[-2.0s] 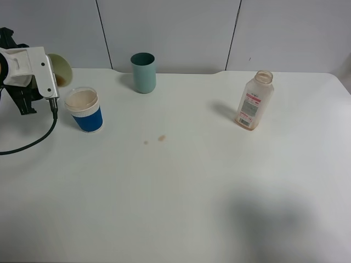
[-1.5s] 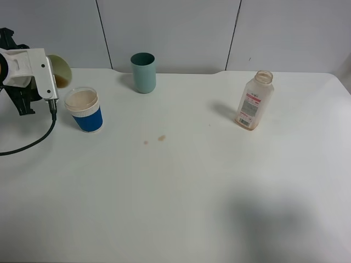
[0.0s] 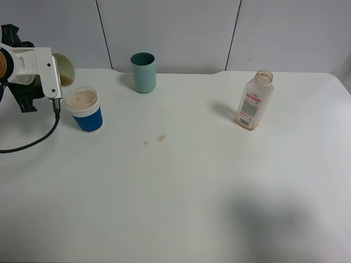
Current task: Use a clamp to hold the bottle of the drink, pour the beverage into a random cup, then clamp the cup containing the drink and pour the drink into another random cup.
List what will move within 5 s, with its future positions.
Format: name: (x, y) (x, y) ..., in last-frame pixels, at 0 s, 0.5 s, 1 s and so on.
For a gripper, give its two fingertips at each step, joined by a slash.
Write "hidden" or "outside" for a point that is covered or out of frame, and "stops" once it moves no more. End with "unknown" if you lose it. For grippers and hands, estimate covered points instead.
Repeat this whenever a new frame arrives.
black robot gripper: (40, 56)/(46, 90) (39, 57)/(44, 91) (38, 57)/(42, 91) (36, 56)/(39, 91) (36, 56)/(38, 91) (38, 51)/(39, 87) (38, 51)/(38, 86) (41, 52)/(39, 86) (42, 52)/(39, 85) (44, 52)/(39, 85) (46, 51)/(39, 82)

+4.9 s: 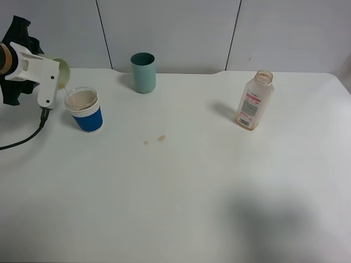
pale green cup: (45, 69) (53, 62) (55, 61) (59, 60) (62, 58) (35, 48) (10, 43) (1, 71) (5, 107) (19, 114) (33, 121)
black robot gripper: (44, 53)/(38, 84) (52, 44)/(43, 75) (55, 43)/(44, 75) (53, 45)/(55, 75) (51, 47)/(65, 76) (28, 47)/(50, 65) (7, 50)/(34, 60) (1, 74)/(24, 84) (4, 107)/(33, 118) (18, 113)/(46, 124) (31, 119)/(58, 131)

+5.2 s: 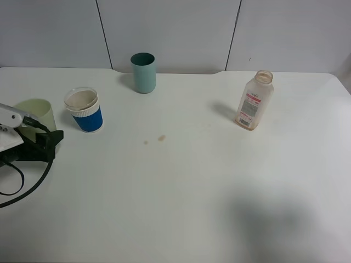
pale green cup: (38, 124) (47, 129) (72, 134) (85, 125) (91, 124) (101, 123) (112, 129) (113, 129) (111, 129) stops
black robot gripper: (36, 121)/(64, 133) (46, 124)/(72, 138) (72, 128)/(95, 144) (86, 119)/(108, 135) (92, 118)/(113, 134) (101, 118)/(121, 134) (112, 123)/(131, 140) (112, 124)/(132, 140) (107, 122)/(132, 136) (104, 117)/(133, 131) (101, 120)/(131, 134)

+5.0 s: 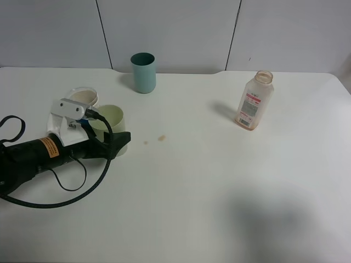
black robot gripper: (100, 120)/(131, 134) (95, 114)/(125, 127) (83, 112)/(115, 123) (76, 99)/(109, 108) (52, 68)/(89, 73) (10, 49)/(52, 49) outside outside outside outside outside

